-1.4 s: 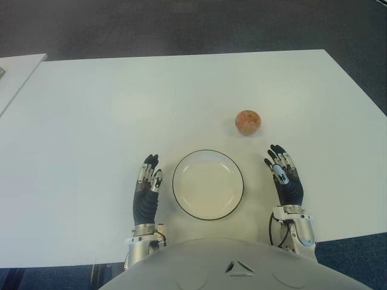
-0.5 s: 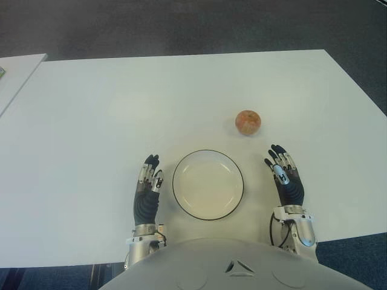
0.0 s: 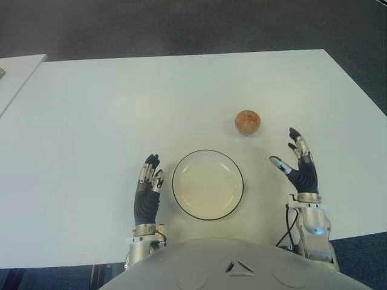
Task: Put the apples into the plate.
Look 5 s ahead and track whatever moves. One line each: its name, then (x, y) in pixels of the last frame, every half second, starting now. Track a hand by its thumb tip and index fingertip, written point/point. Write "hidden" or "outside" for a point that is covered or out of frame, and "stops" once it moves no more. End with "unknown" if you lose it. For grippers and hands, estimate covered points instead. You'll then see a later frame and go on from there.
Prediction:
red-yellow apple: (248, 123) (248, 123) (248, 123) (248, 123) (248, 123) (249, 123) (250, 123) (252, 123) (255, 122) (259, 118) (256, 116)
left robot hand: (161, 170)/(152, 155) (161, 170)/(152, 155) (162, 170)/(152, 155) (162, 170)/(152, 155) (163, 171)/(154, 156) (164, 169)/(154, 154) (165, 167)/(154, 153) (165, 166)/(155, 151) (166, 165)/(155, 150) (167, 164)/(158, 150) (167, 164)/(158, 149)
right robot hand: (270, 158)/(291, 129) (258, 145)/(274, 115) (246, 131)/(257, 102) (235, 117)/(241, 89) (225, 114)/(231, 88) (224, 123)/(230, 98) (227, 123)/(234, 98) (231, 124)/(238, 98) (235, 122)/(244, 98) (245, 120)/(258, 98) (246, 127)/(261, 105)

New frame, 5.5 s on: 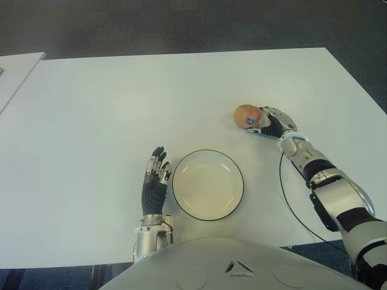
red-yellow apple: (247, 117) (243, 120) (244, 117) (243, 118) (243, 115) (243, 110) (242, 105) (237, 103) (233, 101) (238, 102) (241, 106)
right robot hand: (247, 130)/(259, 109) (250, 131)/(259, 109) (249, 128)/(261, 113) (246, 127)/(260, 112) (246, 120)/(258, 105) (246, 111)/(256, 92) (246, 102)/(252, 82) (241, 99)/(247, 79) (236, 96)/(241, 76) (233, 98)/(237, 79) (228, 101)/(234, 82)

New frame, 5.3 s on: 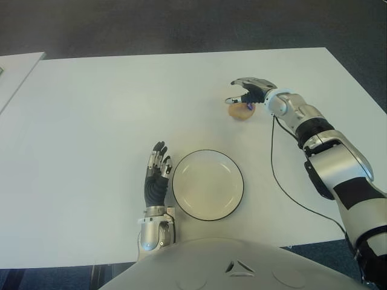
red-yellow apple: (242, 108) (240, 106) (234, 102) (232, 101) (233, 101) (233, 101) (233, 101) (233, 101) (233, 101) (235, 103) (238, 104)
left robot hand: (169, 156)/(160, 142) (167, 157)/(158, 143) (165, 159)/(156, 146) (165, 159)/(156, 146) (165, 160)/(156, 147) (163, 162)/(154, 150) (162, 164)/(153, 151) (161, 165)/(151, 152) (160, 165)/(150, 153) (161, 165)/(152, 152) (163, 162)/(152, 149)
right robot hand: (225, 101)/(232, 83) (224, 103)/(231, 85) (224, 106)/(231, 87) (223, 108)/(230, 89) (223, 109)/(230, 89) (222, 109)/(230, 89) (221, 109)/(230, 89) (222, 110)/(230, 89) (222, 110)/(230, 89) (228, 112)/(234, 91) (236, 116)/(241, 92)

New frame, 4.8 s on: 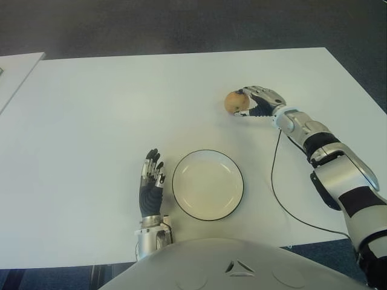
left robot hand: (162, 163)/(152, 150) (164, 160)/(152, 148) (166, 160)/(155, 148) (167, 160)/(158, 147) (166, 160)/(157, 148) (168, 160)/(159, 147) (169, 160)/(161, 147) stops
right robot hand: (234, 114)/(239, 91) (239, 118)/(243, 93) (242, 124)/(245, 95) (246, 127)/(246, 99) (251, 129)/(249, 100) (249, 128)/(248, 98) (240, 123)/(240, 95) (227, 114)/(228, 89) (219, 110)/(221, 86) (216, 113)/(219, 89) (217, 114)/(221, 91)

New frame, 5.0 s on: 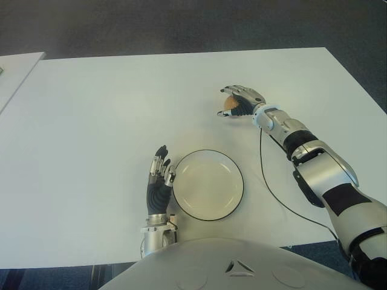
red-yellow apple: (236, 105) (237, 106) (239, 106) (238, 106) (239, 106) (240, 107) (242, 109) (244, 111) (247, 113) stops
left robot hand: (169, 159)/(163, 146) (169, 161)/(163, 147) (168, 161)/(160, 148) (169, 163)/(162, 151) (169, 166)/(163, 153) (169, 170)/(163, 156) (169, 172)/(163, 158) (168, 172)/(163, 159) (168, 173)/(163, 159) (167, 173)/(161, 159) (167, 171)/(159, 157)
right robot hand: (217, 114)/(221, 91) (220, 116)/(223, 94) (222, 116)/(228, 93) (222, 115)/(228, 93) (222, 116)/(229, 95) (224, 116)/(231, 96) (225, 118)/(233, 99) (227, 120)/(236, 101) (229, 123)/(238, 104) stops

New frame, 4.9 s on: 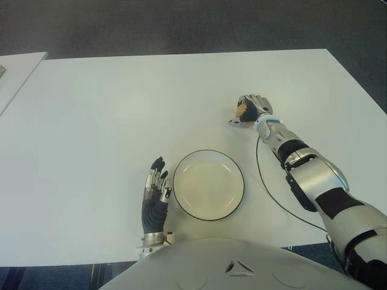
red-yellow apple: (247, 114) (249, 113) (247, 102) (242, 95) (226, 110) (217, 131) (212, 149) (211, 161) (212, 168) (213, 175) (212, 178)
left robot hand: (166, 172)/(159, 158) (167, 169)/(161, 155) (168, 165)/(162, 152) (168, 162)/(161, 149) (166, 160)/(158, 148) (165, 160)/(157, 148) (166, 161)/(159, 148) (165, 161)/(158, 148) (165, 161)/(159, 148) (165, 161)/(159, 147) (167, 161)/(162, 147)
right robot hand: (229, 123)/(239, 105) (230, 123)/(239, 104) (229, 116)/(235, 94) (225, 111)/(229, 87) (214, 131)/(211, 103) (211, 155)/(201, 126) (210, 175)/(194, 147) (213, 188)/(194, 161) (215, 194)/(196, 168) (217, 200)/(196, 175) (215, 203)/(190, 176)

